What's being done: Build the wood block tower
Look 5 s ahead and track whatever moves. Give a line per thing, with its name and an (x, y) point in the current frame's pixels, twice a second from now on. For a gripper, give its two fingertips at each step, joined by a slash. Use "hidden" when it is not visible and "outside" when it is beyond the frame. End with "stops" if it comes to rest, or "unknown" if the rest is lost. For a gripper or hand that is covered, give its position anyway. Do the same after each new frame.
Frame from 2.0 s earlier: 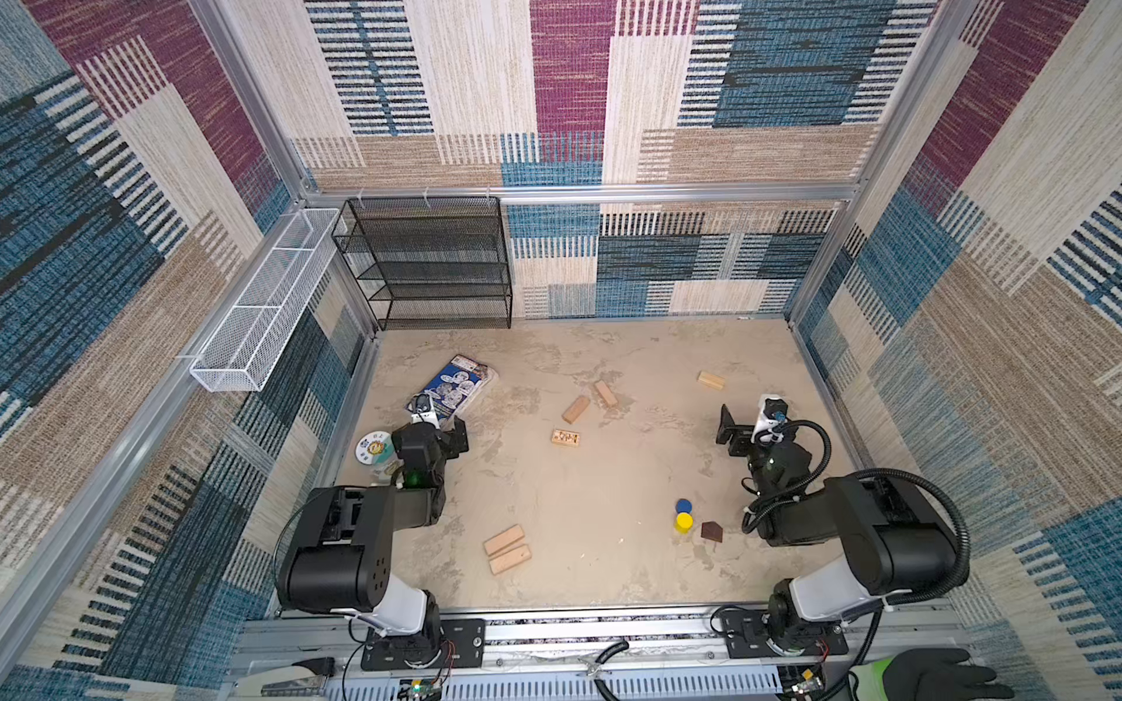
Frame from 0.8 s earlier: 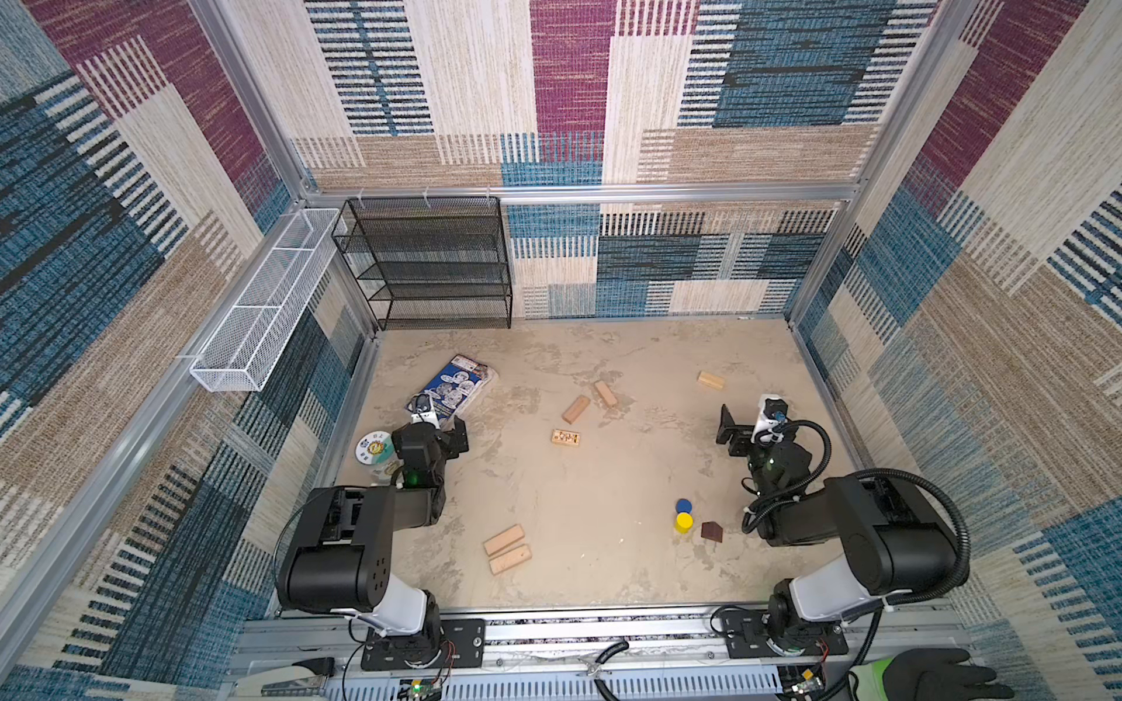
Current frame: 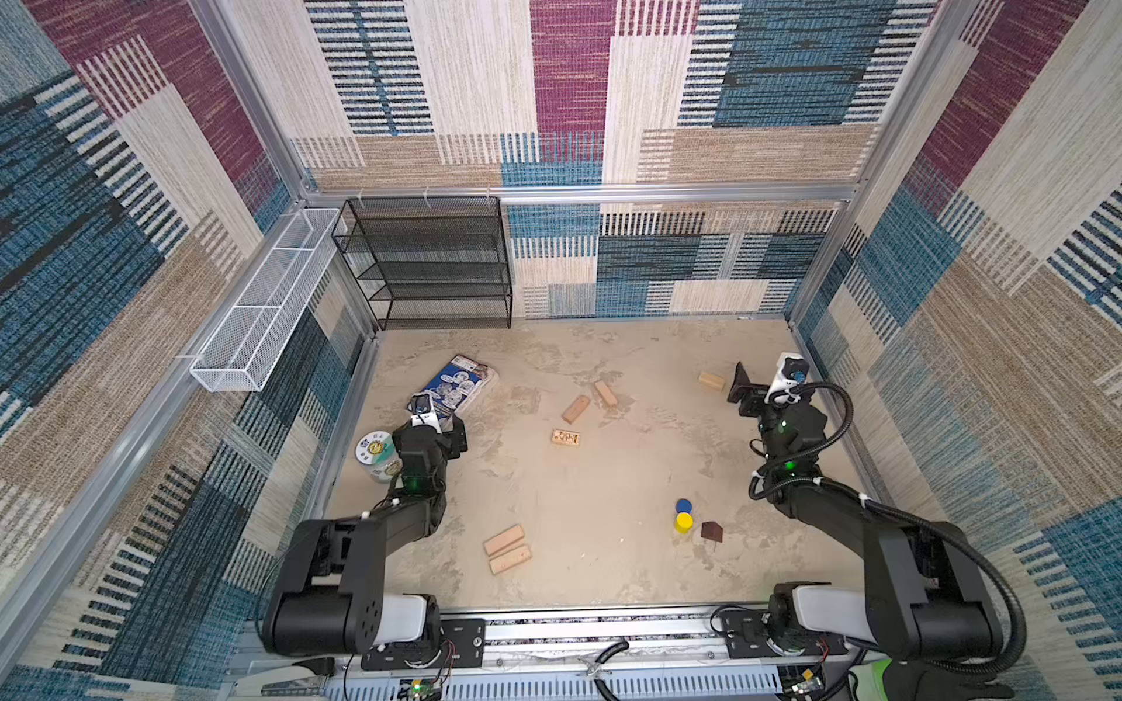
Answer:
robot's left gripper: (410, 423)/(452, 417) (430, 348)/(474, 352) (492, 391)/(530, 416) (461, 513)/(509, 502) (465, 549)/(513, 532) (483, 551)/(530, 531) (478, 558)/(523, 533) (480, 555)/(522, 531) (487, 551)/(522, 532) (490, 547)/(521, 530) (493, 537)/(523, 522)
robot's right gripper: (739, 366)/(785, 371) (730, 344)/(771, 357) (651, 374)/(688, 377) (625, 440)/(661, 437) (628, 460)/(665, 455) (627, 471)/(663, 463) (623, 473)/(659, 464) (619, 473)/(654, 465) (625, 480)/(661, 471) stops

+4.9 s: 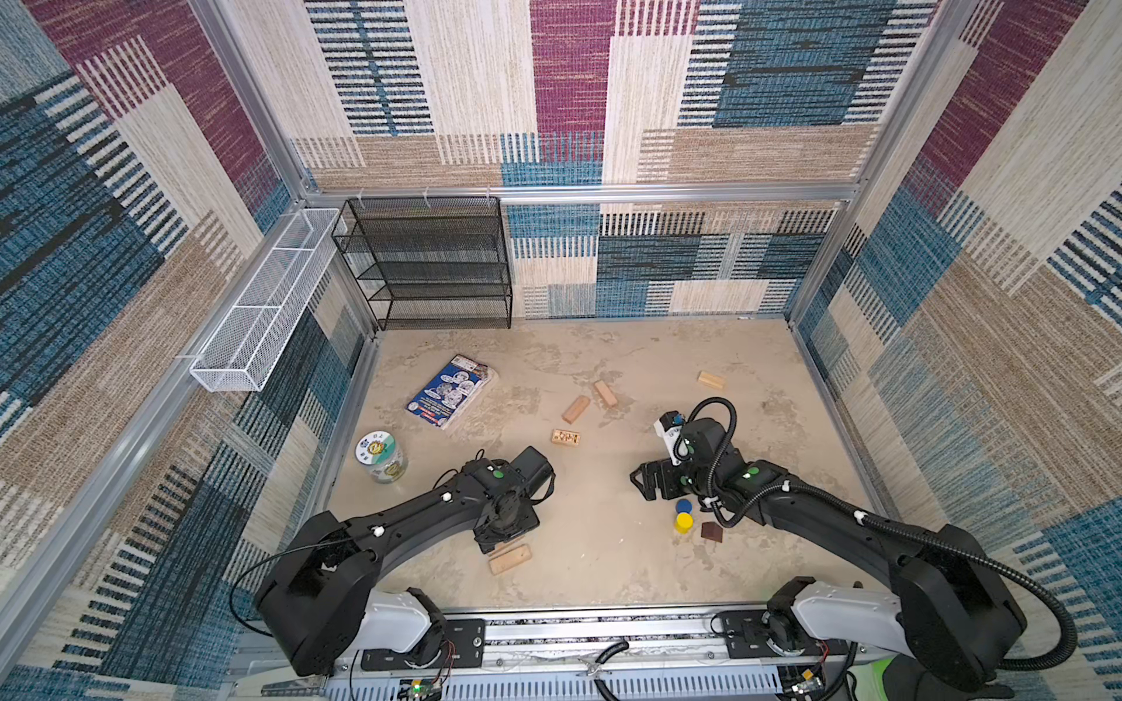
robot's left gripper: (492, 539)/(523, 524) (505, 524)/(535, 512) (519, 518)/(550, 507) (482, 552)/(519, 532) (484, 551)/(524, 531) (492, 546)/(527, 530) (541, 492)/(576, 484) (583, 478)/(618, 476) (587, 480)/(626, 480) stops
robot's right gripper: (631, 478)/(667, 469) (633, 473)/(670, 464) (638, 465)/(676, 456) (637, 469)/(675, 460) (636, 471)/(673, 463) (636, 473)/(674, 465) (638, 463)/(676, 455) (658, 456)/(698, 452) stops

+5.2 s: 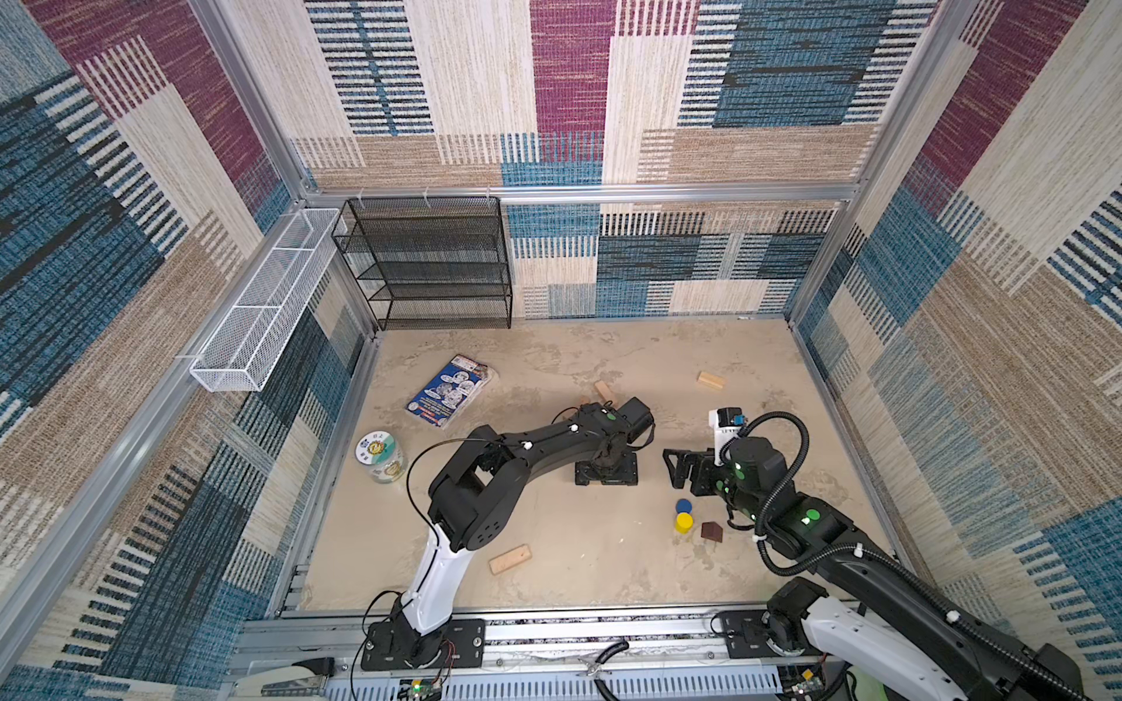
robot's left gripper: (591, 482)/(626, 482) (589, 481)/(629, 482) (586, 475)/(631, 477) (582, 438)/(628, 447) (535, 421)/(575, 452) (519, 416)/(561, 447) (474, 454)/(520, 482) (455, 458)/(506, 480) (447, 458)/(498, 470) (430, 458)/(482, 466) (419, 460)/(472, 464)
robot's right gripper: (664, 453)/(705, 452) (664, 453)/(705, 452) (666, 454)/(707, 454) (657, 456)/(695, 452) (645, 454)/(683, 440) (651, 458)/(686, 445) (647, 462)/(677, 450) (604, 498)/(627, 474) (575, 558)/(573, 513) (527, 586)/(539, 544) (529, 592)/(542, 553)

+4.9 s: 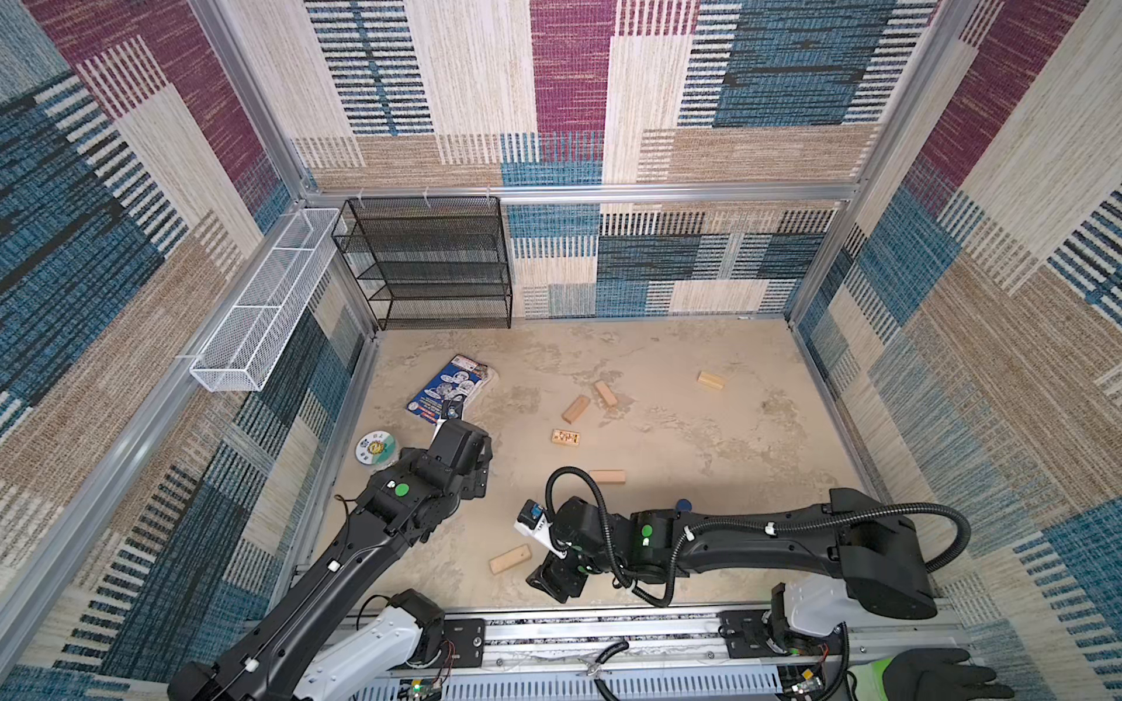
robot's right gripper: (528, 583)/(546, 548) (520, 614)/(515, 581) (515, 604)/(511, 569) (510, 580)/(507, 548) (516, 585)/(513, 559) (517, 582)/(514, 560) (515, 575)/(513, 554) (518, 574)/(517, 561) (532, 556)/(532, 548) (547, 557)/(548, 541) (548, 573)/(549, 543)

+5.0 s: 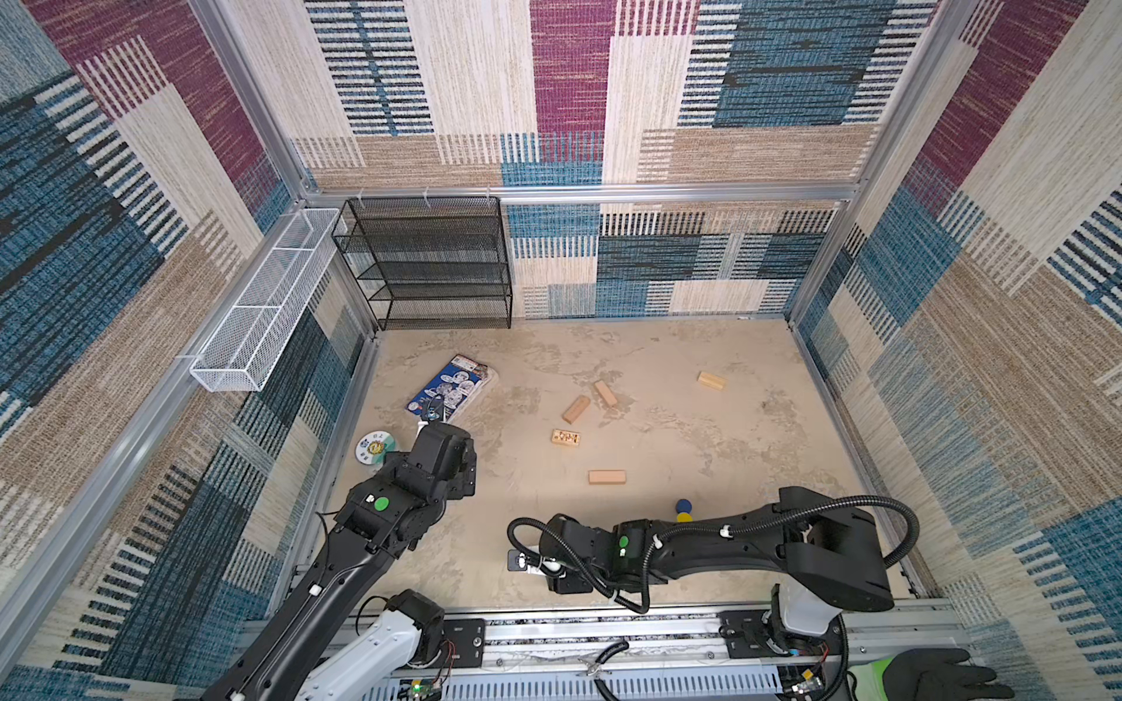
robot's right gripper: (548, 573)/(549, 543) (540, 574)/(540, 547) (535, 571)/(536, 546) (542, 567)/(543, 544) (542, 567)/(543, 543) (545, 574)/(545, 553) (547, 580)/(547, 560) (545, 567)/(547, 547) (542, 557)/(543, 534) (540, 553)/(541, 546) (548, 544)/(552, 532)

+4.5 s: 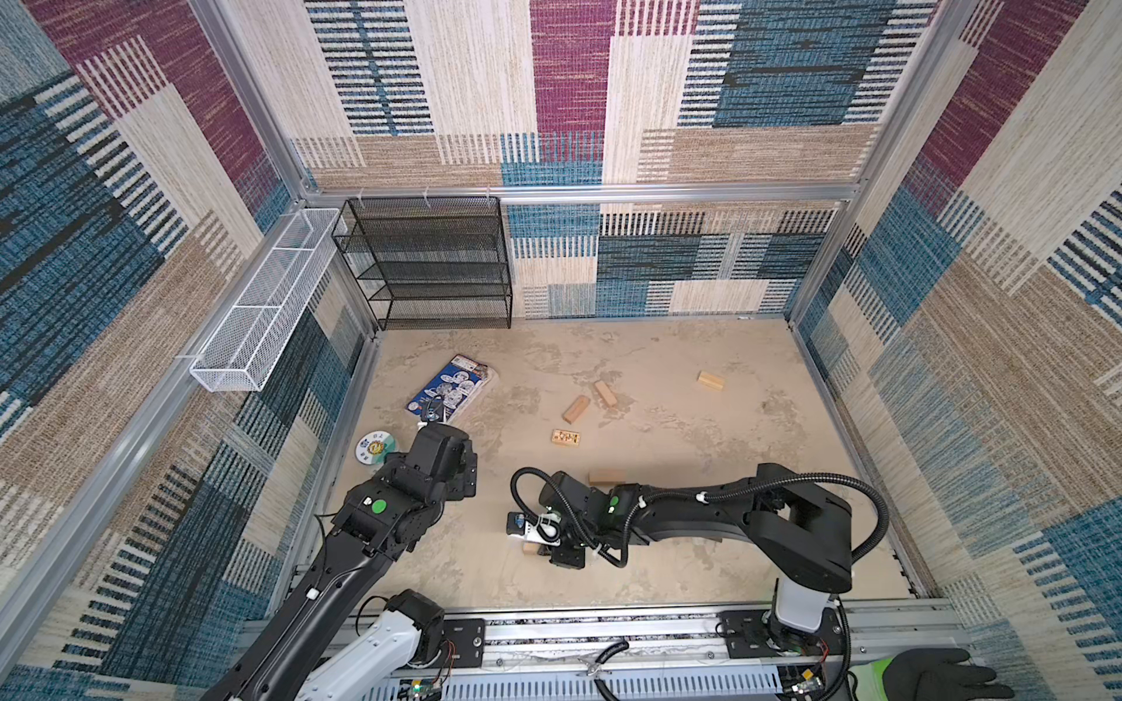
plain wooden rectangular block: (543, 549) (547, 545) (550, 542) (549, 545) (549, 550) (562, 546) (576, 542) (579, 543) (581, 543) hidden hidden
robot's left gripper: (408, 461)/(462, 461) (408, 461)/(462, 461) (408, 461)/(462, 461) (408, 461)/(462, 461) (408, 461)/(463, 461) (473, 472)/(517, 482) (512, 492)/(548, 502) (510, 492)/(548, 502) (505, 490)/(543, 500) (502, 491)/(541, 500) (510, 498)/(547, 501)
robot's right gripper: (540, 553)/(541, 546) (548, 544)/(552, 532) (546, 537)/(549, 528) (545, 553)/(549, 541) (545, 556)/(547, 549) (562, 553)/(565, 548) (574, 544)/(580, 536) (573, 536)/(582, 525) (571, 550)/(586, 533) (574, 544)/(582, 536) (598, 500)/(608, 495)

